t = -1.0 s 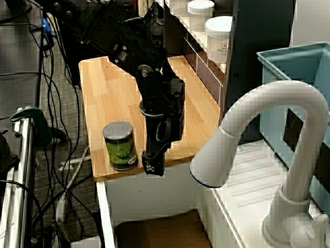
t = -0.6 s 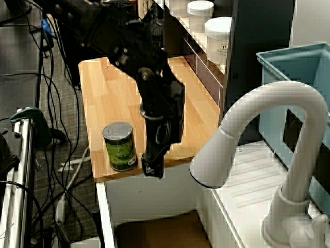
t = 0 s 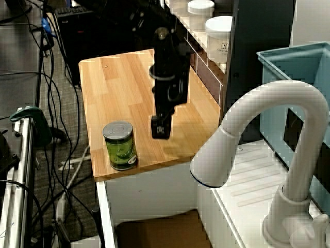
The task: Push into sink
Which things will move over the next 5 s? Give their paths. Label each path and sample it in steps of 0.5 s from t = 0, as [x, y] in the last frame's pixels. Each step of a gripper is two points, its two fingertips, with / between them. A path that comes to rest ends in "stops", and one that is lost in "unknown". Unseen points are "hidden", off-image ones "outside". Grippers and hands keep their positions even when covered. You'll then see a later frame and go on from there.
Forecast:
green can: [120, 146] [120, 146] [120, 146] [120, 146] [120, 146] [120, 146] [120, 146] [120, 147] [131, 165] [159, 202] [187, 239]
black gripper: [160, 138]/[162, 134] [146, 109]/[148, 106] [128, 98]/[130, 95] [113, 94]/[115, 91] [96, 100]/[98, 97] [107, 110]/[109, 107] [115, 118]/[117, 115] [115, 126]/[117, 123] [119, 140]/[121, 137] [130, 164]/[132, 160] [141, 188]/[144, 183]

